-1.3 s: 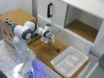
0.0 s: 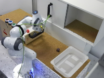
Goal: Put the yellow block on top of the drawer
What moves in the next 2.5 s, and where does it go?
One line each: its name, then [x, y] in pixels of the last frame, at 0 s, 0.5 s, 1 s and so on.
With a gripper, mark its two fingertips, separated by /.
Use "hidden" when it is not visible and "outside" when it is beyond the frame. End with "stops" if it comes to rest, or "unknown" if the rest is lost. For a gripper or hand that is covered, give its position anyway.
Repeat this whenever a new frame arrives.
gripper: [43, 26]/[41, 25] [36, 19]/[34, 19] [31, 15]/[29, 15] [28, 17]/[26, 17] [26, 18]/[24, 19] [27, 17]/[23, 18]

